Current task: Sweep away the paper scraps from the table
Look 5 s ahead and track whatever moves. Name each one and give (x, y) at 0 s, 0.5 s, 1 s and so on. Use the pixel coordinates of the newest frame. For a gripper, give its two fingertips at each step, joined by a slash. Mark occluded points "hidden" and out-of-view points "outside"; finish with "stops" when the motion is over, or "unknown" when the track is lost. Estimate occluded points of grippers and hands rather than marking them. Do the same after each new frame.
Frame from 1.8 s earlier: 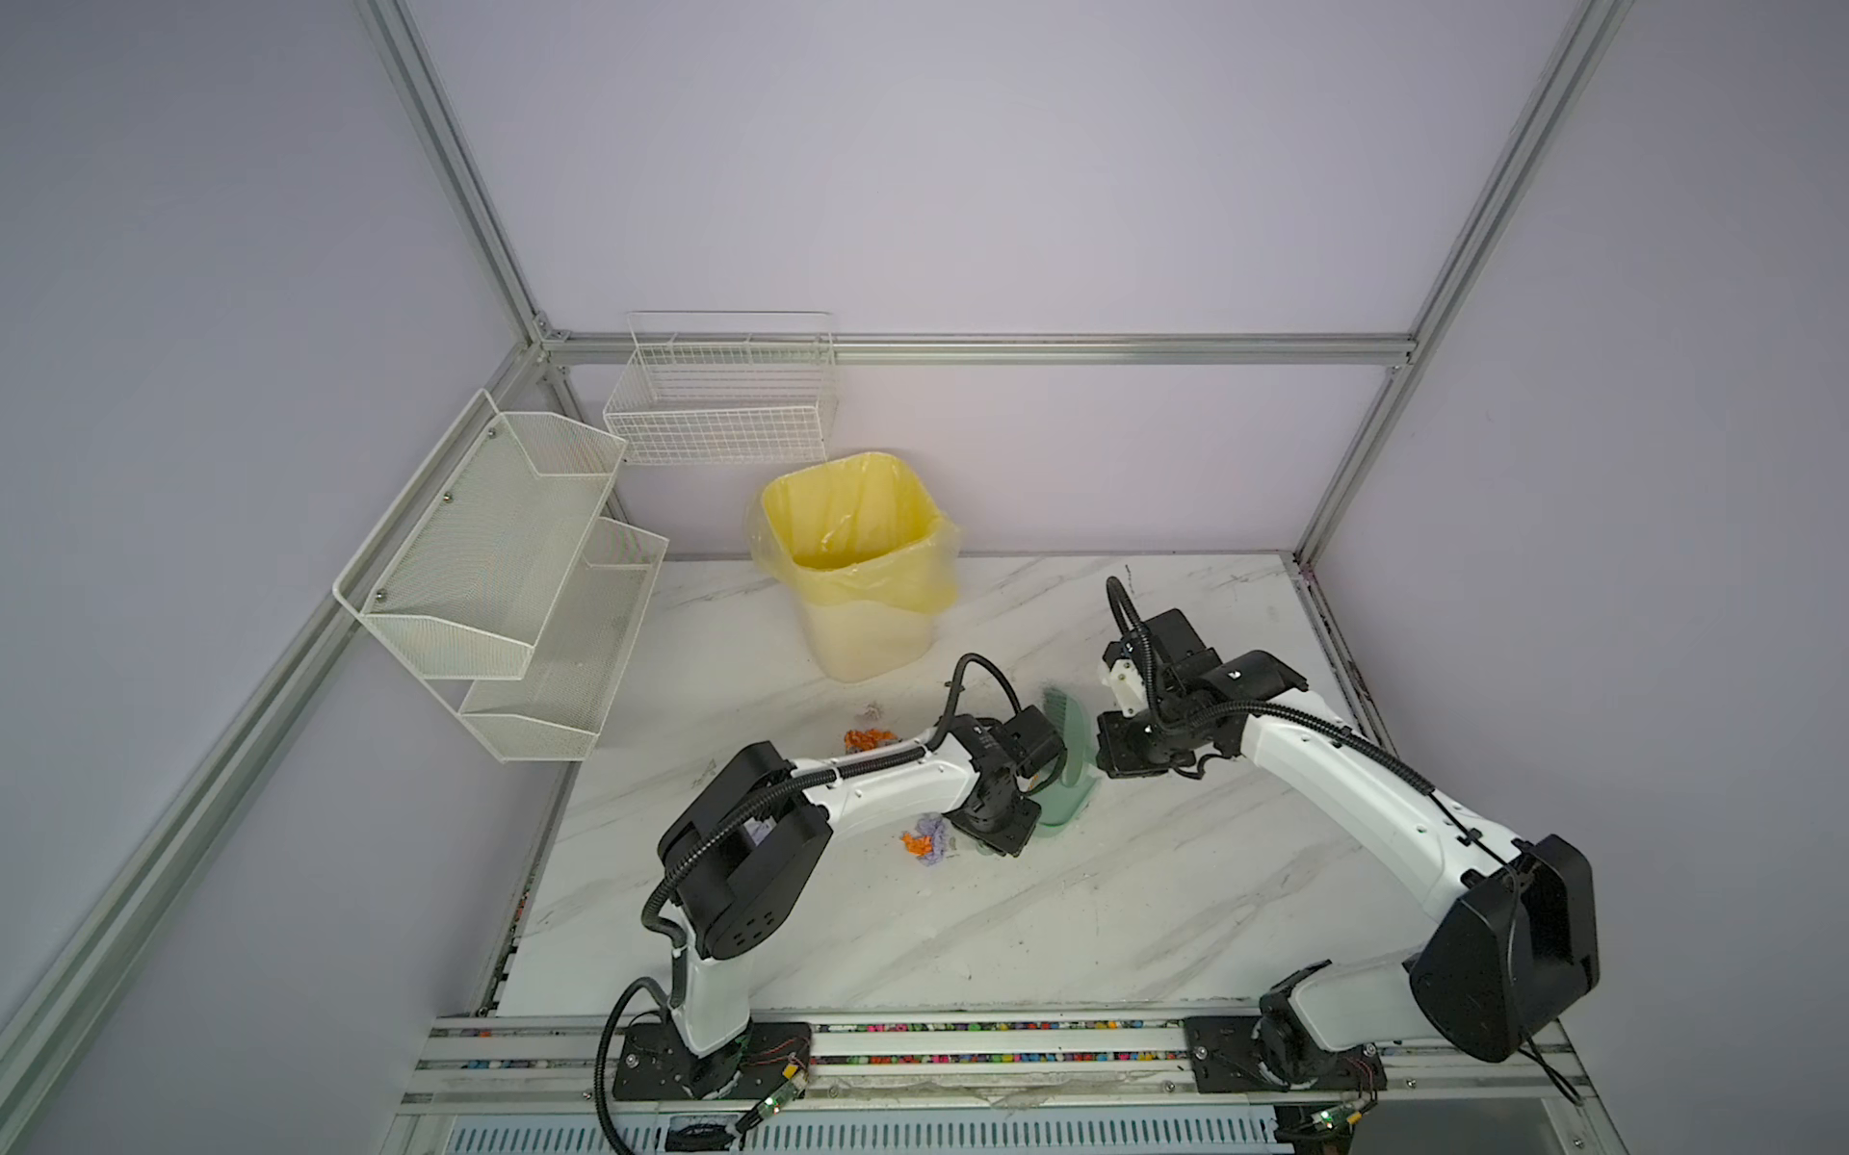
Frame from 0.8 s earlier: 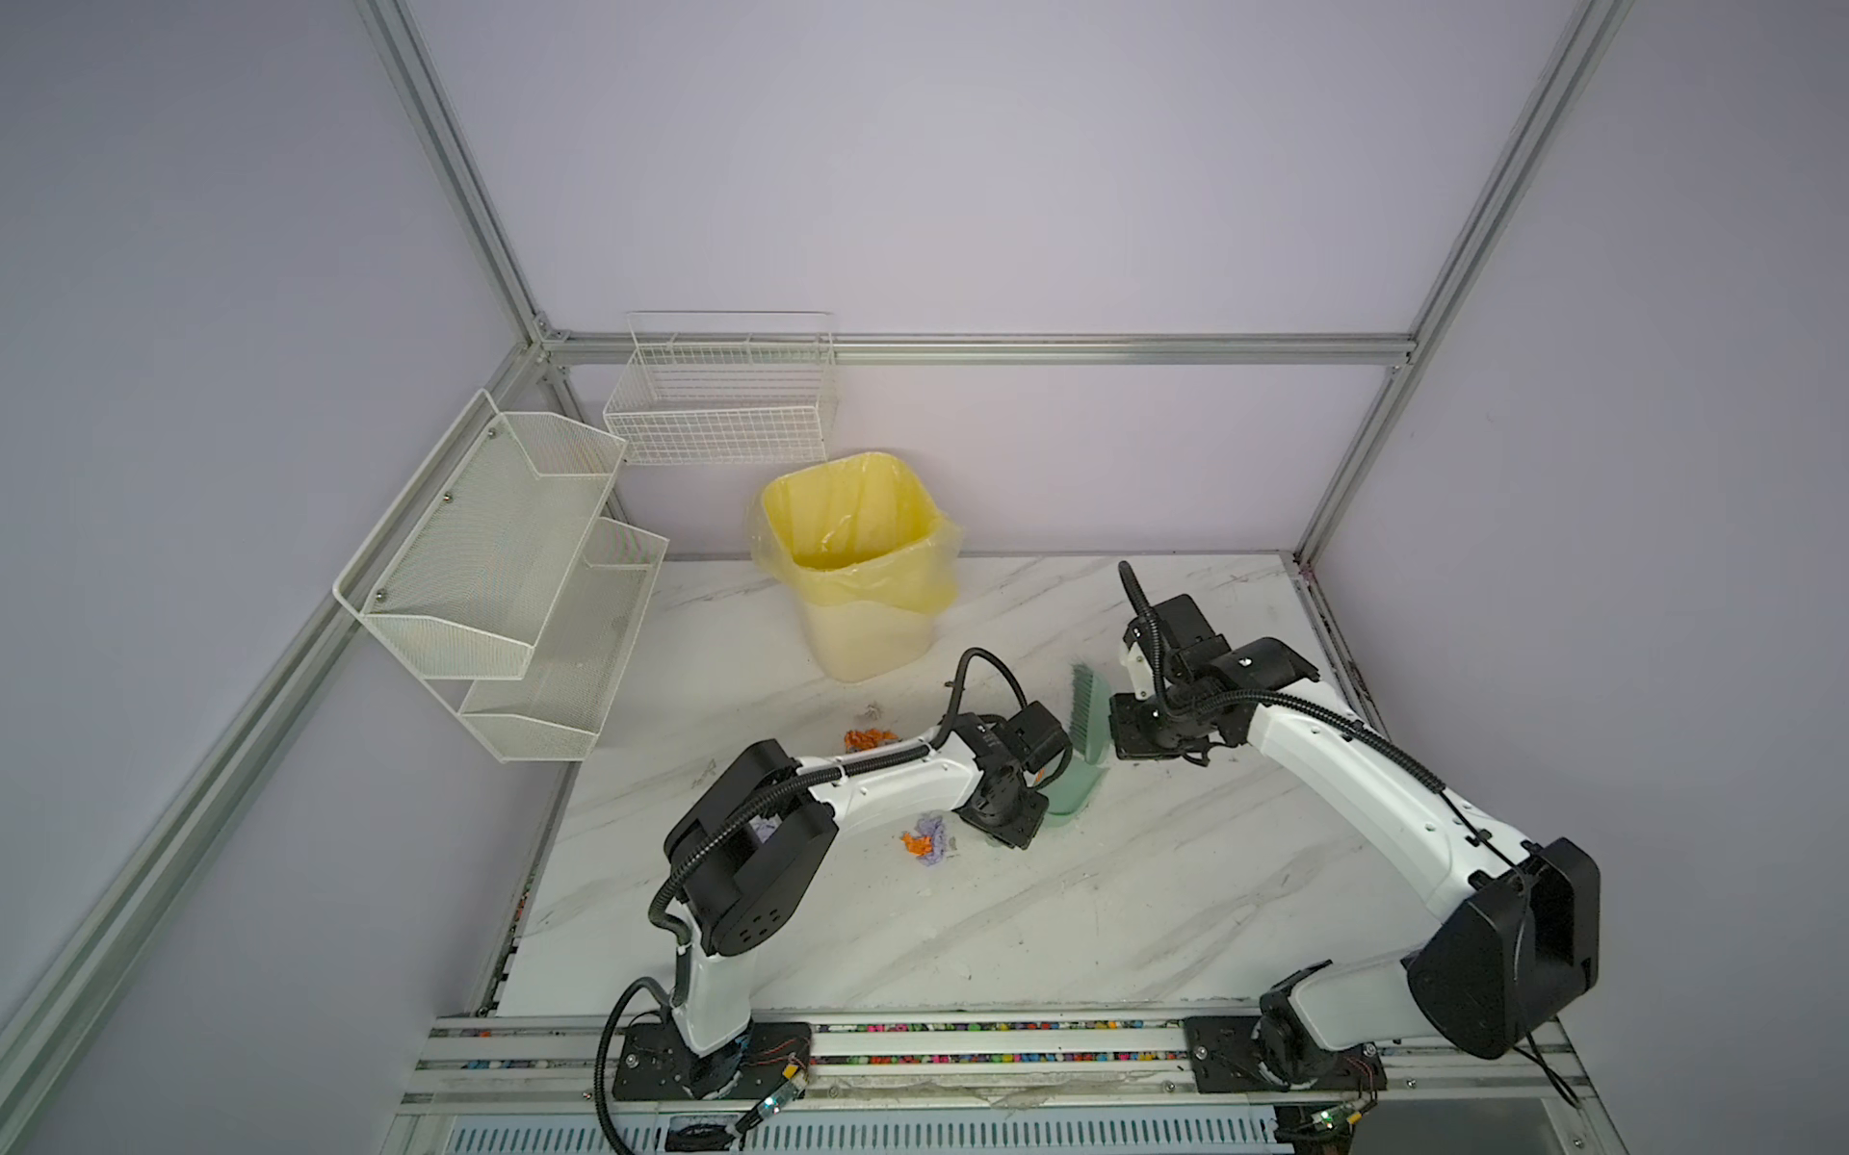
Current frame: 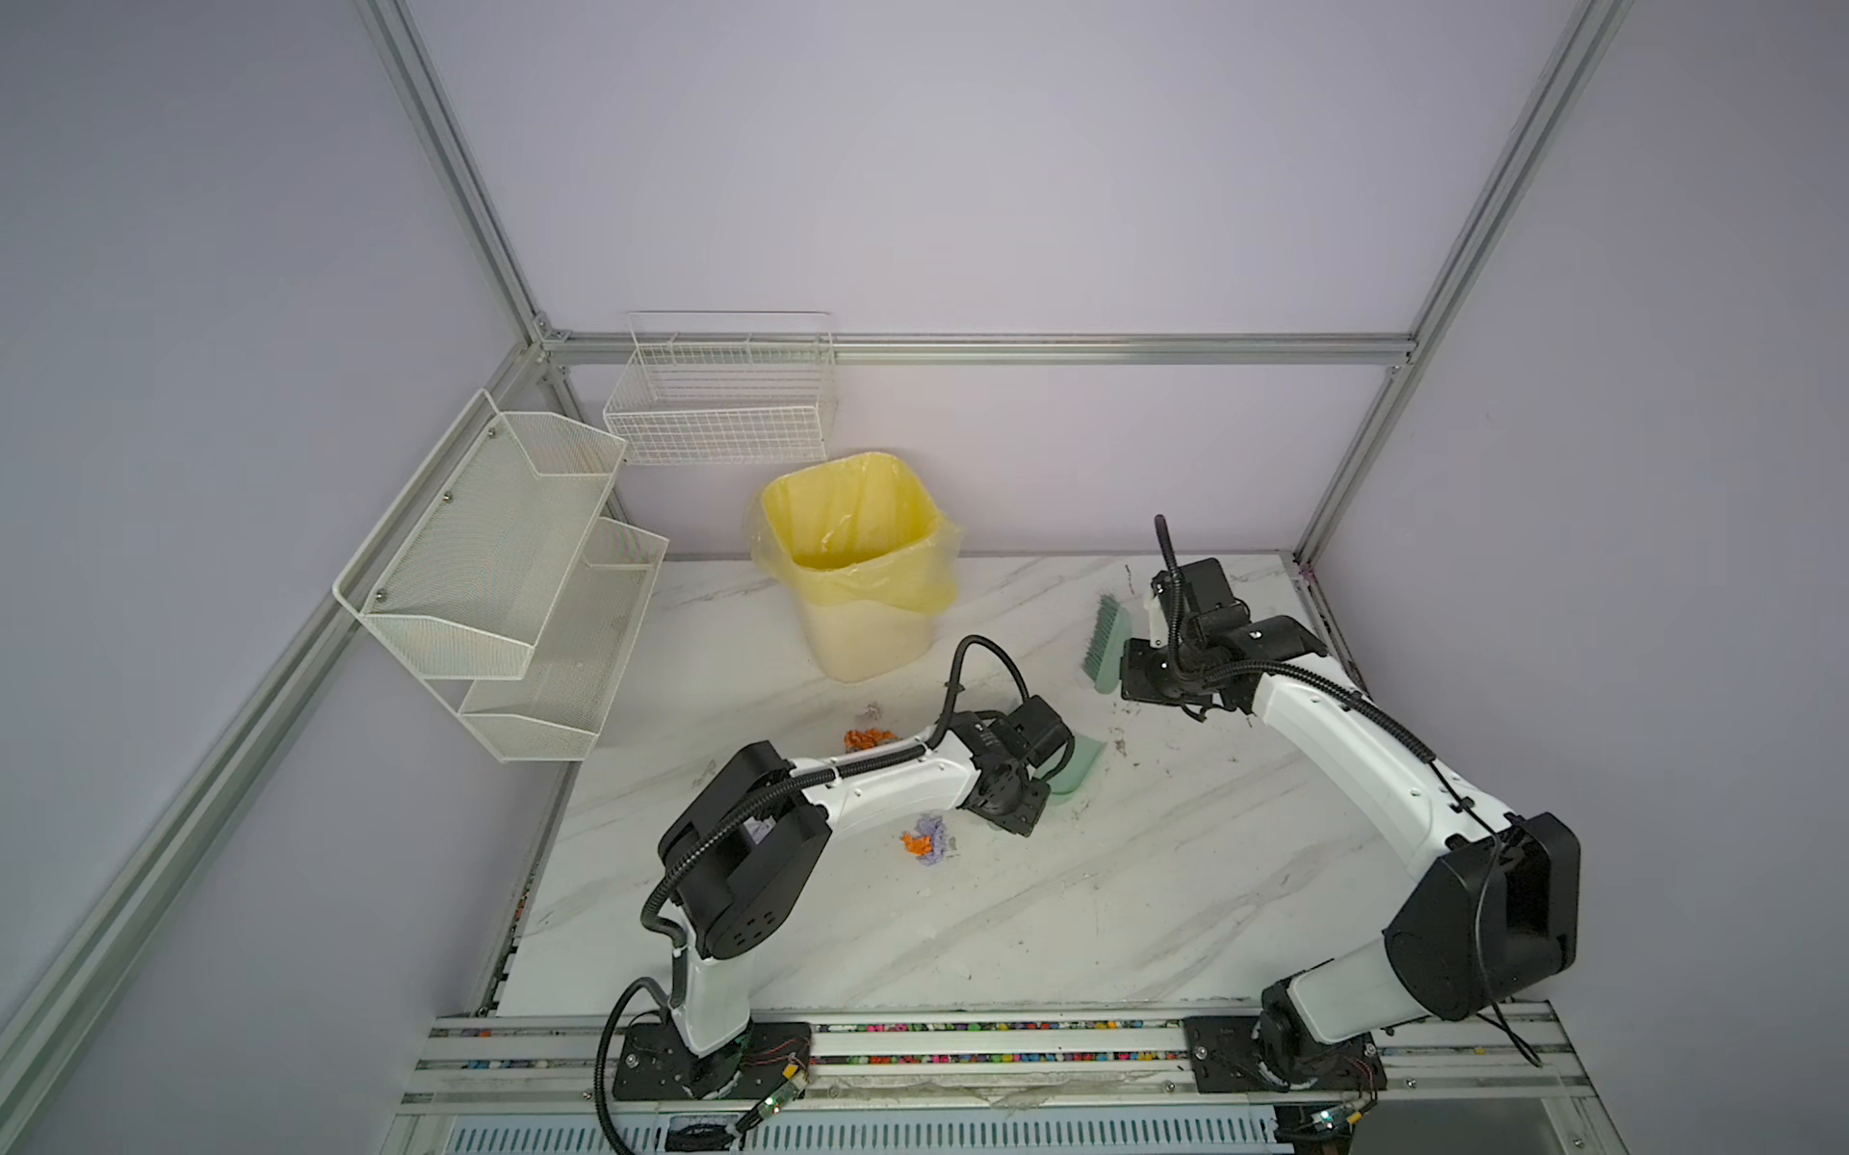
green dustpan: (1060, 765) (1063, 745) (1070, 703) (1063, 657) (1040, 613) (1023, 581) (1004, 540) (969, 481) (935, 463) (903, 457) (881, 469)
large orange paper scrap: hidden hidden hidden (1038, 650) (1016, 613) (999, 585) (983, 548) (947, 497) (915, 484) (885, 475) hidden
robot's left gripper: (1005, 804)/(1020, 811) (1007, 788)/(1022, 795) (1016, 757)/(1033, 764) (1017, 723)/(1034, 729) (1012, 678)/(1029, 680) (994, 653)/(1009, 653) (987, 612)/(1002, 609) (964, 559)/(976, 553) (932, 535)/(941, 526) (911, 535)/(914, 524) (899, 532)/(894, 520)

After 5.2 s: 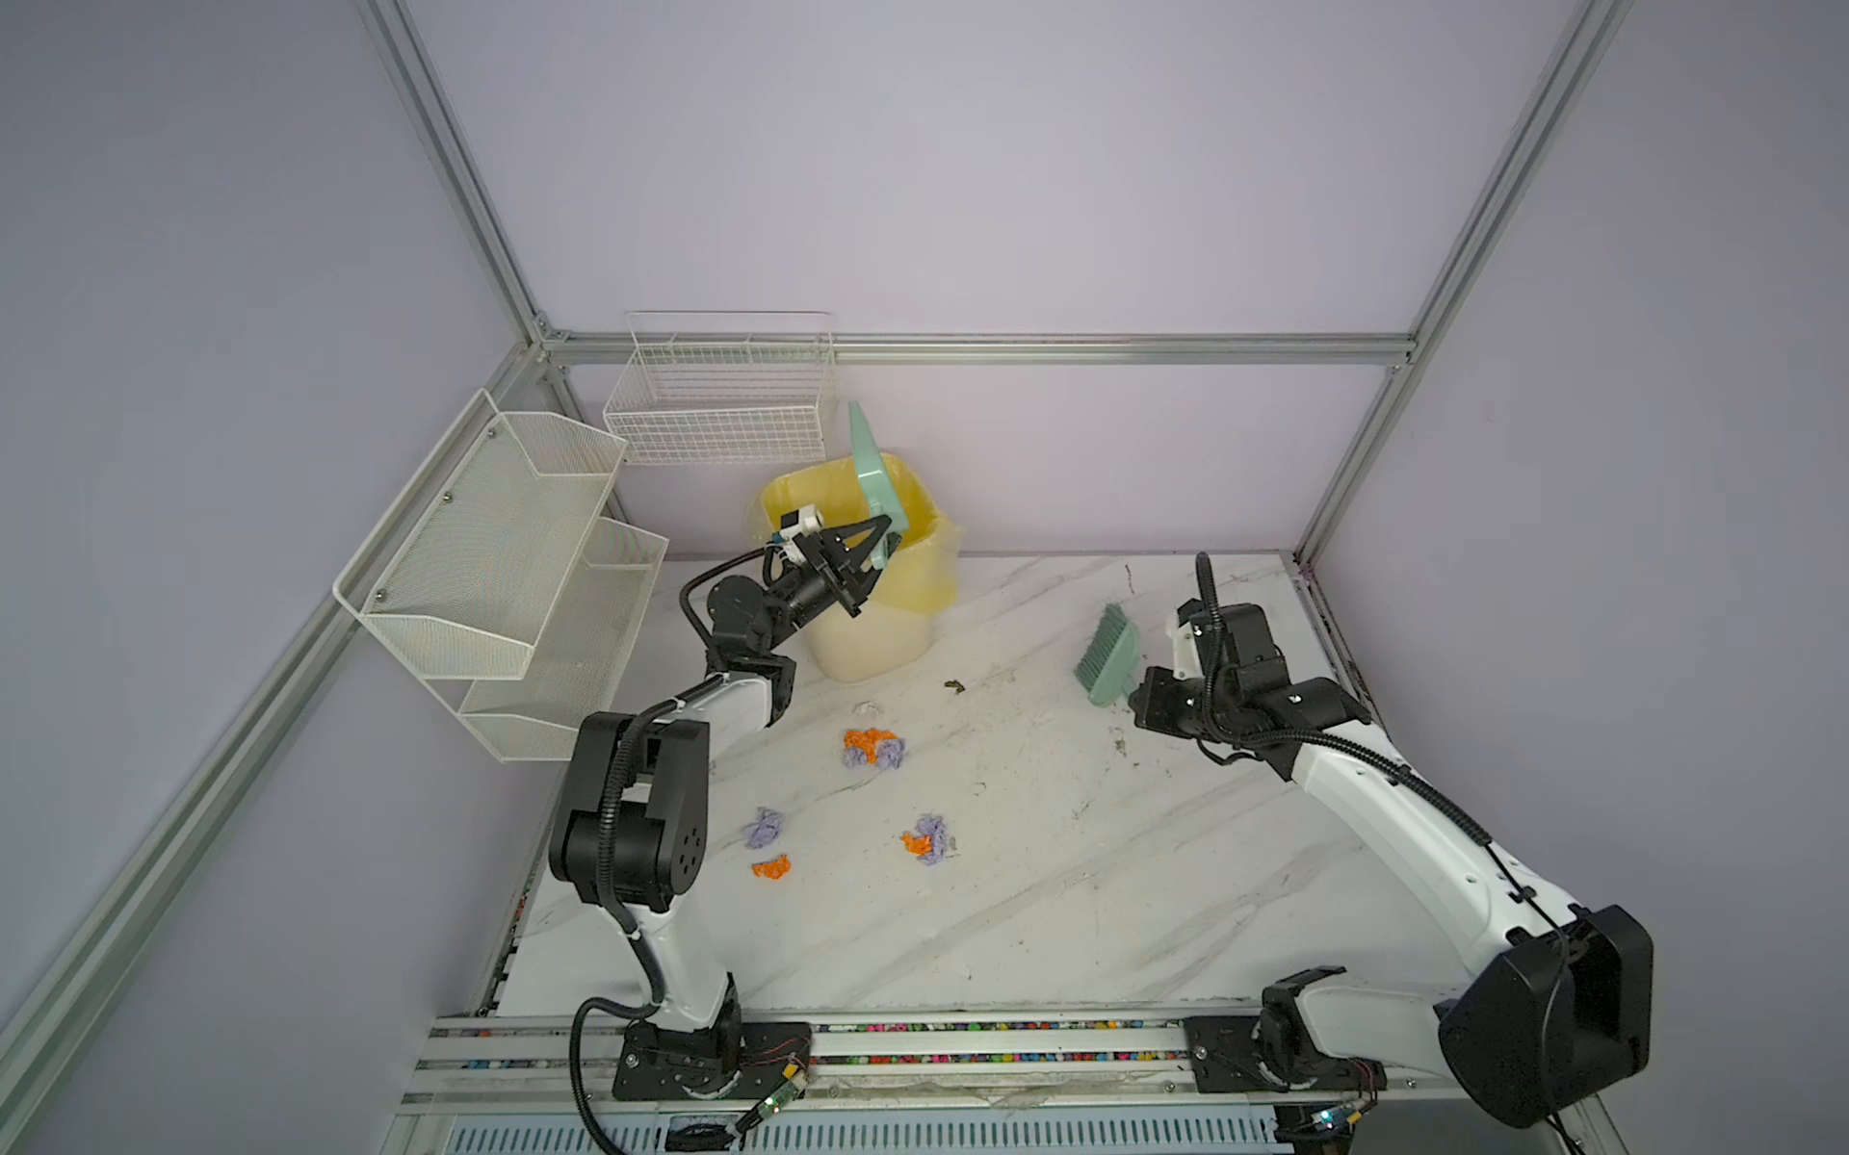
green dustpan: (875, 479) (873, 474) (887, 485) (907, 538) (901, 582) (876, 602) (856, 651) (836, 685) stops
green hand brush: (1115, 664) (1121, 664) (1127, 658) (1117, 662) (1088, 671) (1057, 680) (1016, 710) (1009, 727) (973, 779) (944, 834) (938, 837)
robot's left gripper: (898, 536)/(891, 523) (895, 531)/(889, 520) (899, 557)/(899, 546) (918, 610)/(925, 600) (901, 657)/(913, 650) (870, 674)/(884, 671) (847, 728)/(863, 725) (824, 761)/(841, 757) stops
robot's right gripper: (1131, 700)/(1138, 702) (1138, 702)/(1145, 704) (1147, 700)/(1153, 701) (1142, 706)/(1148, 707) (1123, 715)/(1128, 716) (1101, 722)/(1106, 723) (1065, 745)/(1070, 745) (1056, 765)/(1062, 765) (1026, 816)/(1031, 816) (987, 864)/(993, 863) (974, 867)/(980, 866)

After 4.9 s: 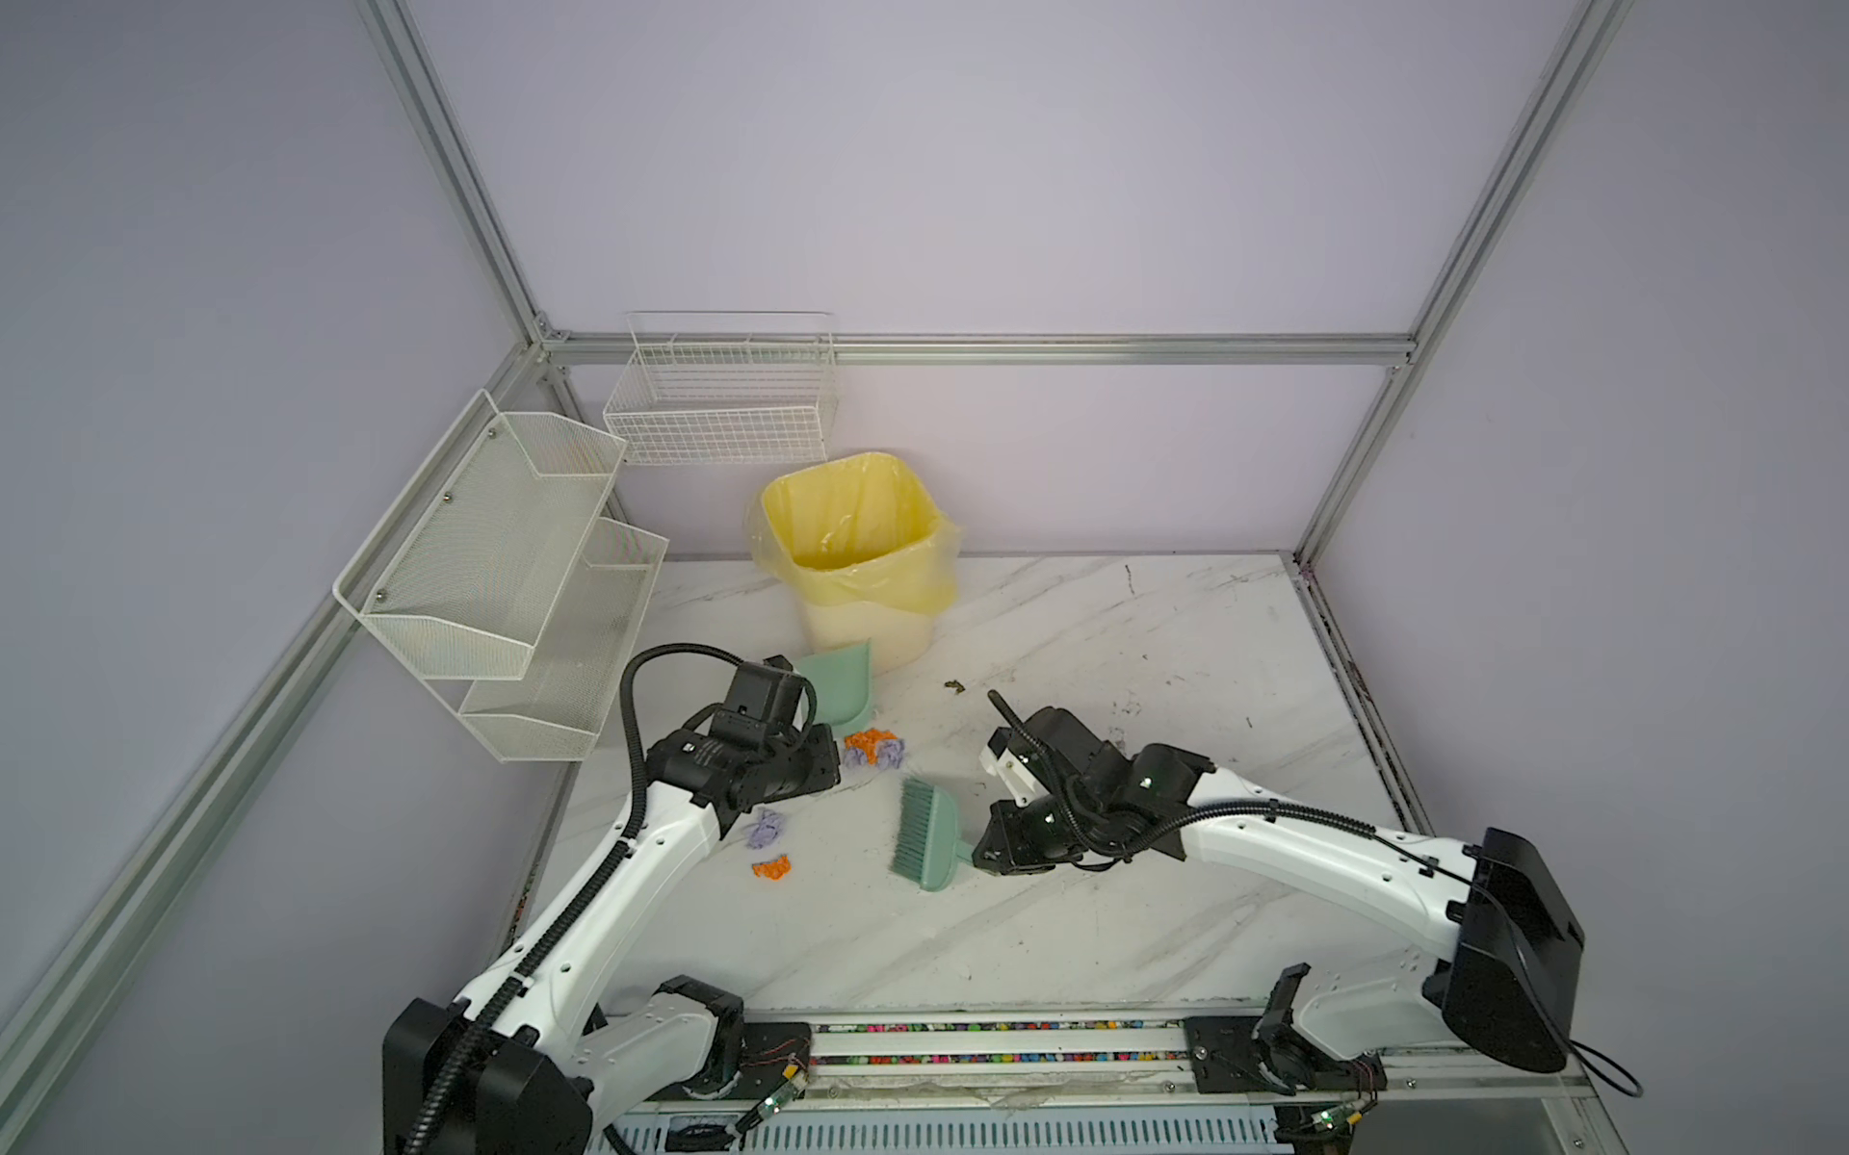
green dustpan: (829, 690) (844, 696) (898, 722) (933, 741) (949, 751) (979, 772) (1003, 797) (1026, 823) stops
green hand brush: (936, 837) (948, 837) (1052, 768) (1072, 755) (1078, 729) (1102, 699) (1115, 693) (1127, 693) (1124, 702) (1117, 712) (1086, 723)
small orange and purple paper clump: hidden (927, 820) (1040, 751) hidden hidden (1066, 762) (1066, 762) (1066, 762) (1066, 762) (1064, 764) (1052, 779)
robot's left gripper: (817, 764)/(834, 760) (829, 768)/(846, 764) (878, 791)/(895, 789) (907, 810)/(924, 809) (919, 818)/(936, 818) (943, 835)/(960, 838) (955, 860)/(971, 866) (965, 867)/(980, 875) (961, 863)/(977, 873) (971, 856)/(986, 867) (975, 852)/(990, 862)
robot's right gripper: (975, 862)/(981, 862) (989, 859)/(995, 858) (1081, 798)/(1087, 798) (1092, 785)/(1099, 785) (1099, 758)/(1106, 758) (1118, 723)/(1125, 724) (1135, 719)/(1143, 719) (1143, 720)/(1150, 719) (1140, 732)/(1147, 731) (1133, 737)/(1140, 736) (1115, 743)/(1122, 741)

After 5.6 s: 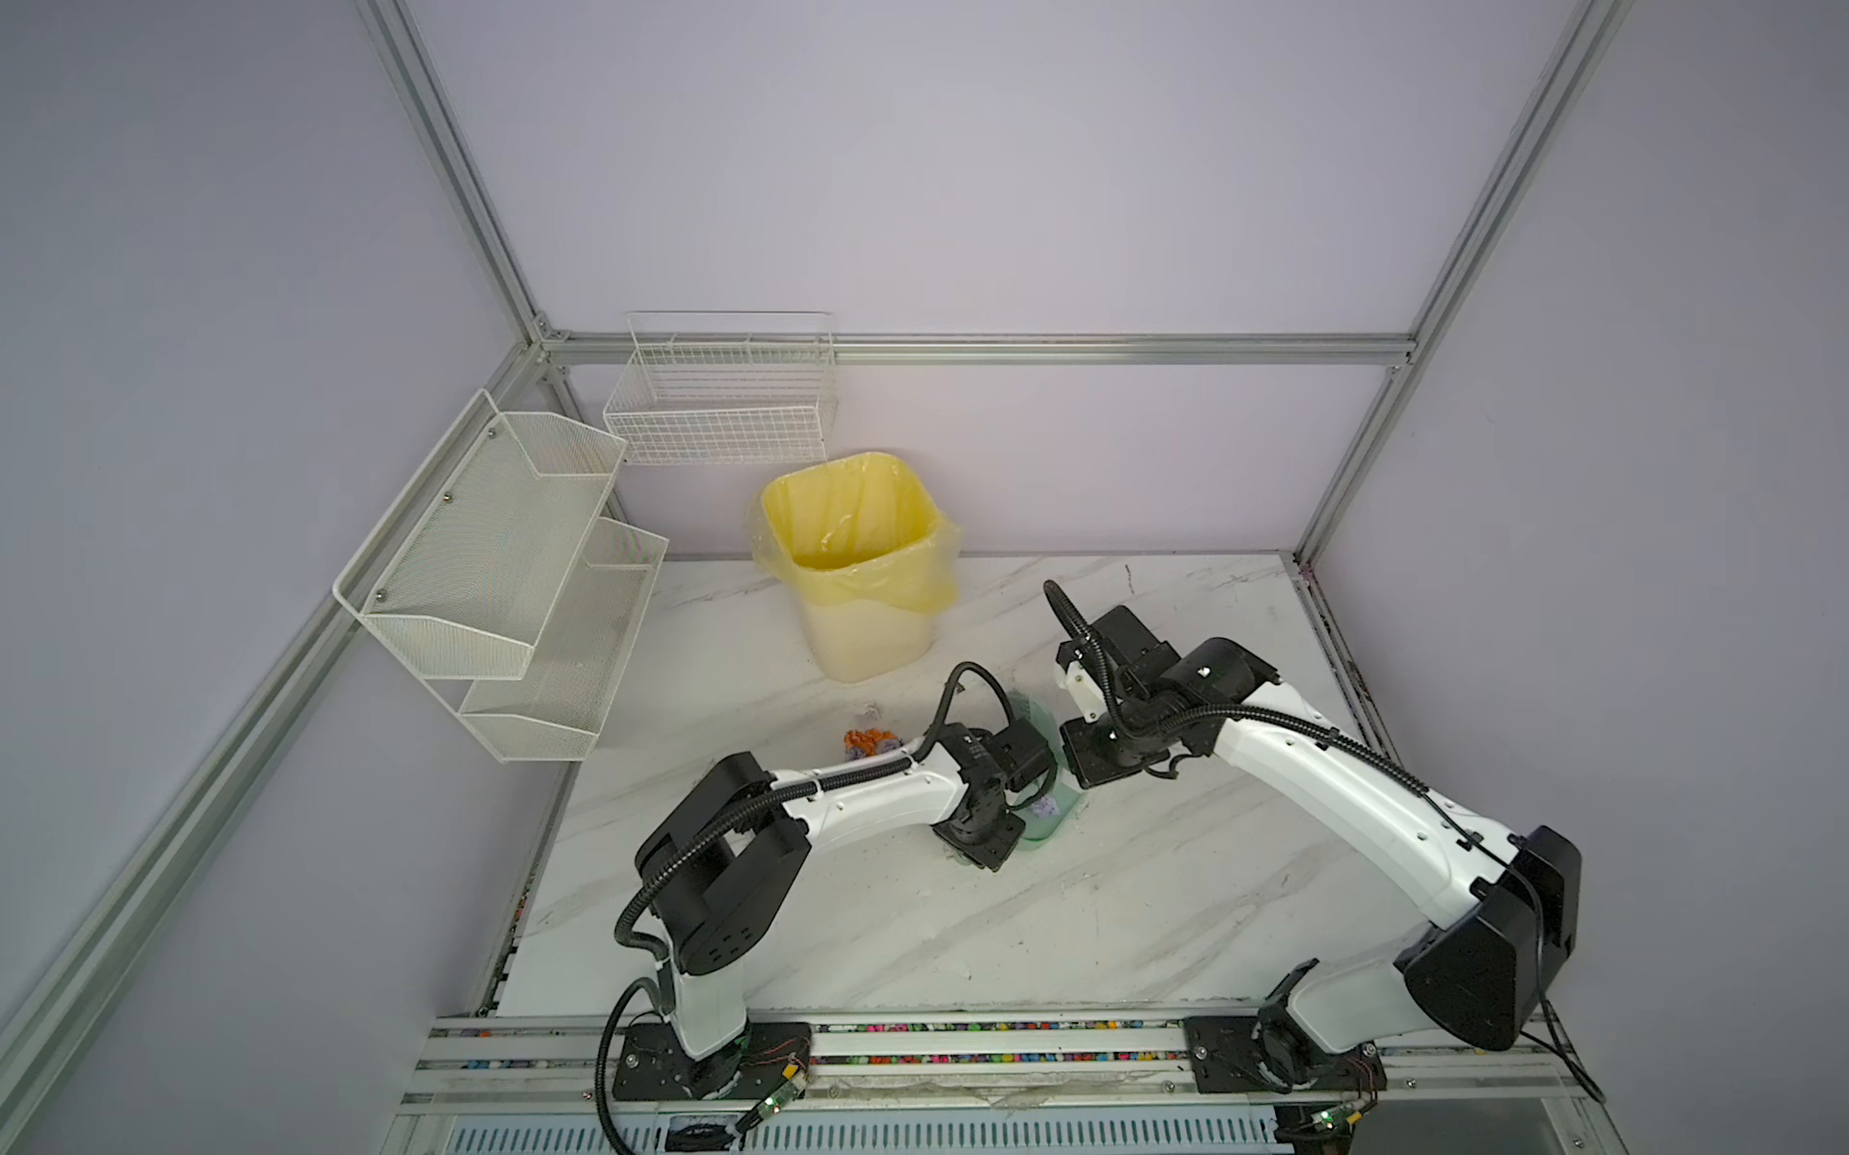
green dustpan: (1034, 806) (1036, 789) (1037, 771) (1042, 754) (1059, 695) (1053, 665) (1041, 658) (1038, 606) (984, 542) (934, 509) (905, 491)
green hand brush: (1049, 736) (1083, 701) (1117, 665) (1140, 672) (1142, 676) (1139, 676) (1138, 676) (1136, 683) stops
small orange and purple paper clump: (1037, 797) (1037, 781) (1037, 765) (1042, 751) (1059, 697) (1039, 684) (1021, 682) (1017, 632) (971, 570) (924, 540) (891, 524)
robot's left gripper: (973, 842)/(986, 851) (981, 831)/(995, 840) (977, 817)/(992, 825) (982, 808)/(997, 816) (1007, 745)/(1024, 752) (1019, 734)/(1036, 739) (1006, 725)/(1023, 728) (1013, 679)/(1030, 681) (967, 610)/(984, 610) (924, 582)/(939, 579) (911, 549)/(921, 541)
robot's right gripper: (1074, 767)/(1080, 765) (1101, 733)/(1109, 733) (1130, 688)/(1137, 689) (1166, 711)/(1173, 713) (1156, 708)/(1163, 710) (1157, 710)/(1164, 711) (1157, 710)/(1163, 711) (1155, 715)/(1161, 716) stops

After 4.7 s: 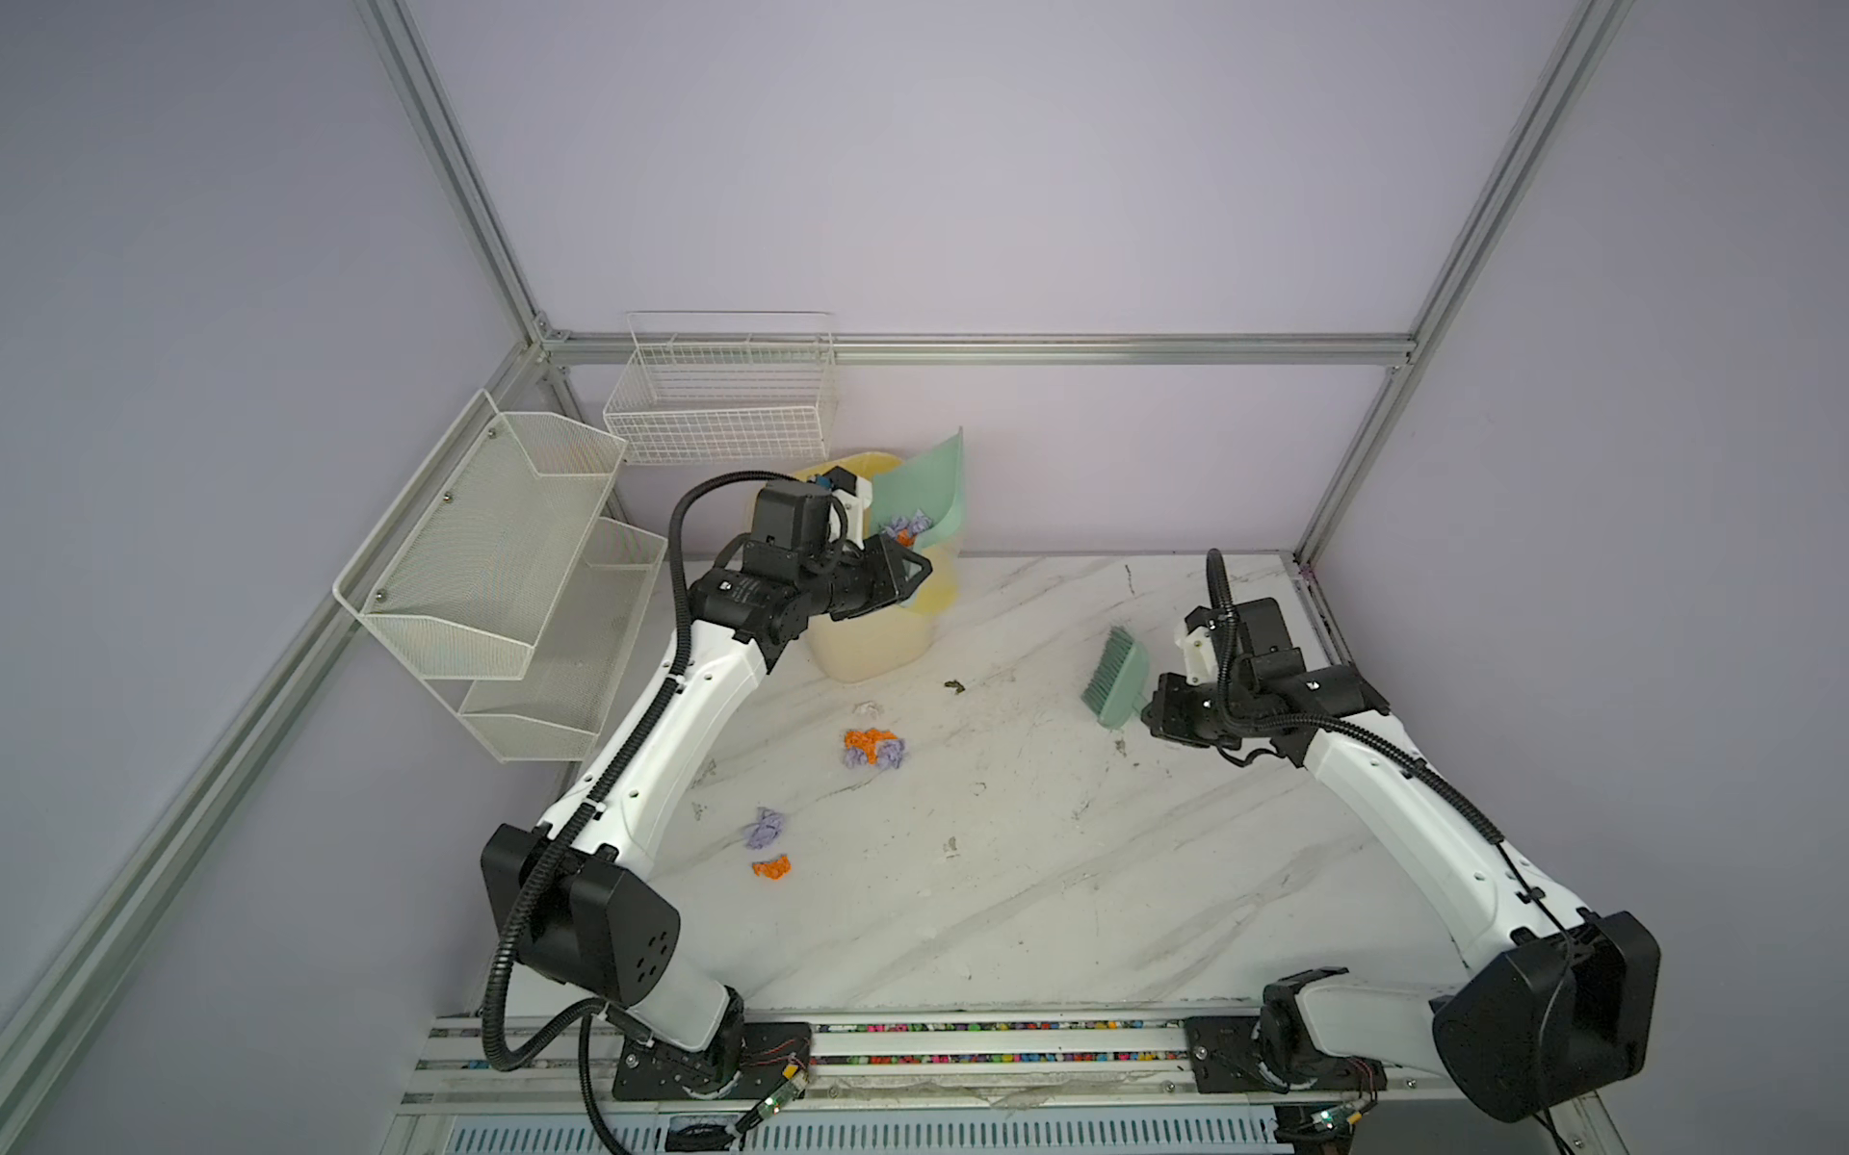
green dustpan: (916, 500) (897, 491) (865, 472) (856, 470) (860, 473) (845, 530) (826, 600) (807, 670) (792, 697) (778, 711) (770, 710)
green hand brush: (1124, 684) (1121, 687) (1121, 687) (1123, 683) (1112, 681) (1079, 677) (1042, 671) (1004, 665) (963, 668) (920, 682) (877, 717)
robot's left gripper: (917, 573)/(930, 567) (903, 562)/(910, 552) (876, 539)/(875, 526) (876, 531)/(869, 519) (873, 546)/(871, 535) (860, 615)/(866, 607) (843, 673)/(854, 667) (816, 749)/(829, 743) (799, 776)/(813, 768) (778, 785)/(793, 776) (769, 784)/(784, 775)
robot's right gripper: (1144, 716)/(1150, 717) (1143, 718)/(1149, 719) (1143, 718)/(1149, 720) (1146, 716)/(1152, 717) (1139, 714)/(1145, 716) (1121, 705)/(1127, 707) (1091, 695)/(1095, 697) (1036, 698)/(1041, 700) (1005, 684)/(1010, 687) (954, 720)/(958, 723) (907, 761)/(912, 763)

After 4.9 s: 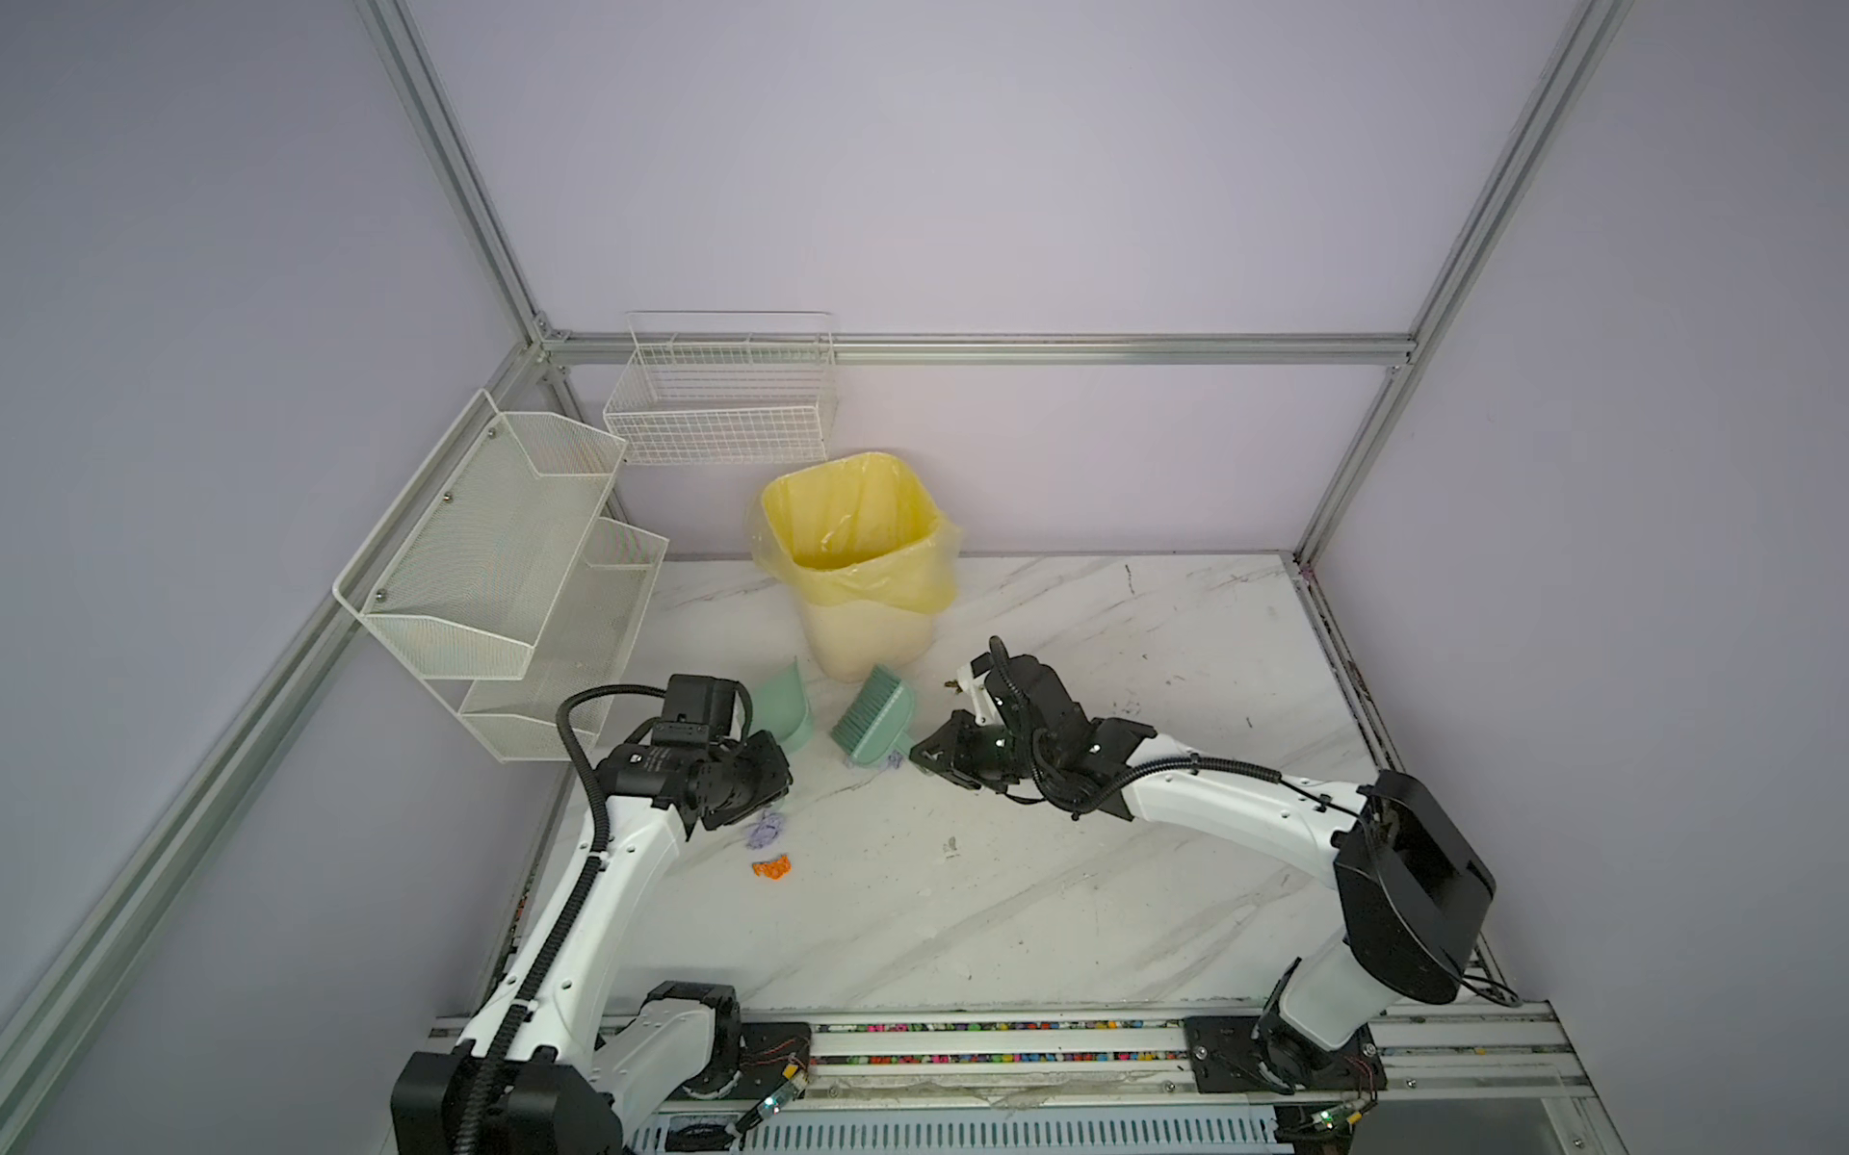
green dustpan: (771, 713) (766, 696) (769, 696) (784, 699) (827, 710) (873, 726) (899, 737) (914, 748) (928, 755) (959, 774) (982, 808)
green hand brush: (881, 719) (858, 710) (856, 726) (867, 736) (930, 737) (1018, 724) (1039, 679) (1071, 657) (1103, 632) (1098, 653) (1092, 647)
wide orange and purple paper clump: (873, 748) (873, 748) hidden hidden hidden (1028, 754) stops
robot's left gripper: (771, 785)/(787, 776) (768, 771)/(784, 762) (767, 768)/(783, 760) (777, 774)/(793, 766) (814, 781)/(831, 775) (863, 806)/(879, 804) (878, 804)/(894, 803) (880, 816)/(897, 816) (889, 817)/(906, 818) (908, 830)/(924, 835) (922, 856)/(937, 864)
robot's right gripper: (912, 755)/(917, 757) (887, 745)/(891, 747) (881, 762)/(885, 765) (890, 769)/(895, 772) (952, 768)/(956, 772) (1044, 766)/(1048, 770) (1068, 716)/(1071, 720) (1095, 681)/(1100, 684) (1122, 659)/(1128, 660) (1111, 678)/(1118, 677) (1106, 678)/(1113, 677)

